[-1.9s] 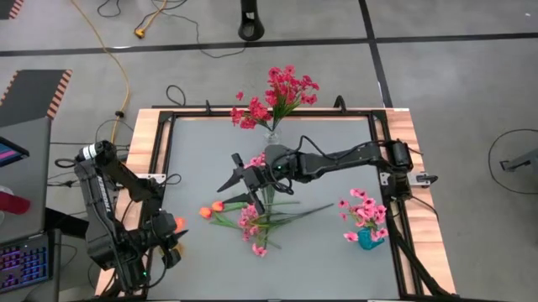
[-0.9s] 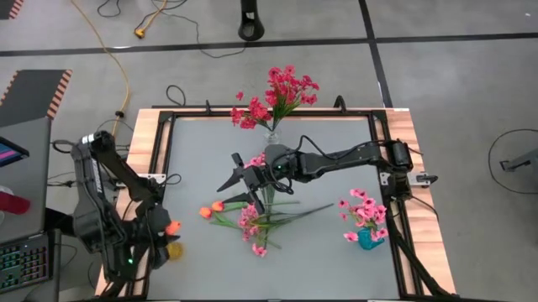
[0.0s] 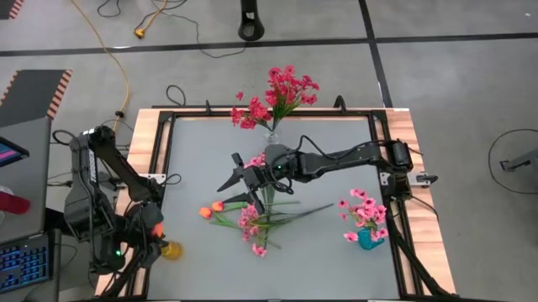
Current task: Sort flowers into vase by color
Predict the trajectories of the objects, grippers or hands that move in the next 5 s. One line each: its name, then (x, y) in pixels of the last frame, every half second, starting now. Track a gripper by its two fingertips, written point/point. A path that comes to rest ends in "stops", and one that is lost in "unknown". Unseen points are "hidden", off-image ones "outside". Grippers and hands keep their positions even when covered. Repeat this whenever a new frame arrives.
robot's left gripper: (165, 238)/(168, 245) (150, 244)/(155, 255) (138, 244)/(143, 255) (147, 233)/(151, 241) (172, 190)/(173, 197) (185, 162)/(190, 169) (214, 173)/(221, 183) (234, 182)/(239, 193) stops
robot's right gripper: (223, 203)/(219, 191) (223, 203)/(219, 191) (223, 203)/(219, 191) (226, 200)/(221, 189) (251, 192)/(247, 181) (279, 188)/(275, 177) (276, 204)/(273, 194) (279, 221)/(275, 212) (284, 227)/(281, 218) (291, 223)/(289, 214) (293, 221)/(291, 212)

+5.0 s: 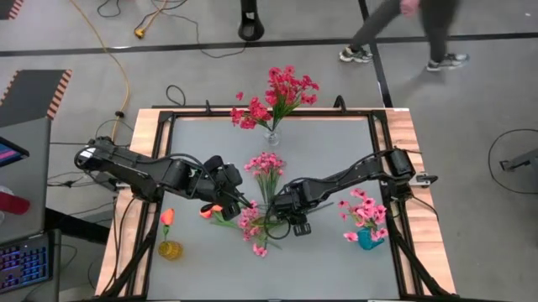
light pink flower bunch: (266, 224) (268, 225) (270, 213) (272, 201) (280, 185) (315, 154) (350, 124) (360, 125) (364, 143) (373, 169) (391, 189)
robot's left gripper: (238, 182)/(243, 193) (238, 182)/(243, 193) (238, 182)/(243, 194) (239, 178)/(243, 190) (234, 170)/(239, 181) (236, 169)/(242, 180) (236, 168)/(242, 179) (236, 168)/(242, 179) (236, 171)/(242, 182) stops
robot's right gripper: (293, 221)/(291, 212) (292, 223)/(290, 214) (291, 221)/(291, 219) (292, 214)/(292, 214) (301, 189)/(301, 188) (338, 160)/(338, 160) (367, 147)/(367, 147) (370, 156)/(370, 155) (371, 171)/(371, 170) (375, 193)/(375, 193) (383, 207)/(383, 206)

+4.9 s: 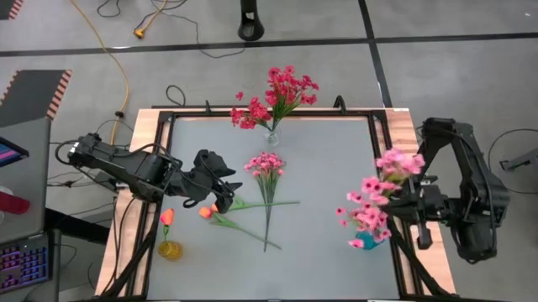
light pink flower bunch: (387, 186) (408, 202) (424, 239) (420, 255) (412, 260) (412, 256) (406, 248) (393, 238) (381, 228) (373, 226) (373, 226)
robot's right gripper: (381, 206)/(381, 206) (391, 213)/(391, 213) (400, 236)/(400, 235) (393, 248)/(393, 248) (385, 252)/(385, 251) (383, 247)/(383, 246) (387, 239)/(387, 239) (380, 238)/(380, 237) (375, 233)/(375, 232) (372, 229)/(372, 228) (372, 229)/(372, 228)

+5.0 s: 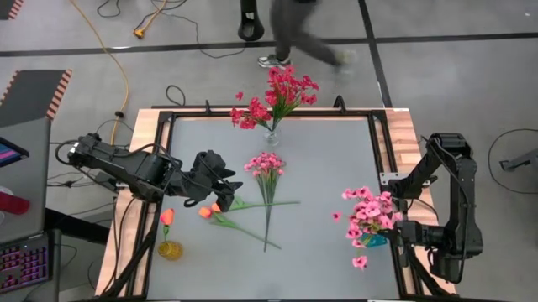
light pink flower bunch: (373, 226) (387, 234) (401, 242) (411, 249) (404, 250) (398, 249) stops
light pink flower bunch: (365, 211) (375, 211) (385, 211) (392, 212) (387, 218) (382, 221) stops
robot's left gripper: (236, 174)/(242, 183) (236, 174)/(242, 183) (236, 174)/(242, 183) (236, 174)/(242, 183) (236, 174)/(242, 183) (236, 174)/(242, 183) (236, 174)/(242, 183) (236, 174)/(242, 183) (238, 175)/(245, 185) (249, 189)/(255, 200) (260, 191)/(265, 202)
robot's right gripper: (372, 229)/(372, 228) (376, 234)/(376, 226) (383, 239)/(382, 229) (387, 235)/(387, 226) (391, 234)/(392, 226) (400, 234)/(401, 225) (402, 225)/(402, 218) (398, 206)/(398, 205) (379, 177)/(378, 176) (377, 180)/(376, 179) (367, 171)/(368, 170)

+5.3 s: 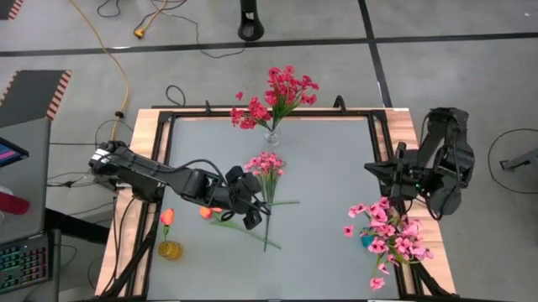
orange tulip: (245, 205) (245, 205) (245, 205) (245, 205) (245, 205) (245, 205) (245, 205) (245, 205) (246, 200) (244, 195) (241, 191)
robot's left gripper: (261, 191)/(266, 203) (261, 192)/(266, 204) (260, 197)/(265, 208) (258, 202)/(267, 203) (257, 210)/(266, 205) (252, 212)/(261, 205) (242, 210)/(251, 203) (242, 209)/(250, 202) (241, 201)/(247, 196) (238, 191)/(242, 189) (239, 189)/(240, 189)
robot's right gripper: (364, 167)/(365, 166) (355, 159)/(355, 158) (350, 149)/(350, 148) (350, 140)/(351, 139) stops

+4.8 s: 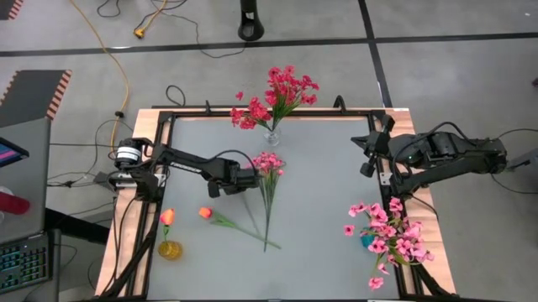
orange tulip: (240, 192) (243, 189) (243, 165) (235, 143) (219, 133) (207, 145) (198, 167) (190, 189) (184, 211) (181, 232) (175, 235)
robot's left gripper: (239, 188)/(240, 188) (240, 188)/(240, 188) (244, 168)/(244, 168) (236, 147)/(236, 147) (221, 135)/(221, 135) (203, 150)/(203, 150) (198, 176)/(198, 176) (190, 197)/(190, 197) (184, 214)/(184, 214) (179, 234)/(179, 234) (174, 236)/(174, 236)

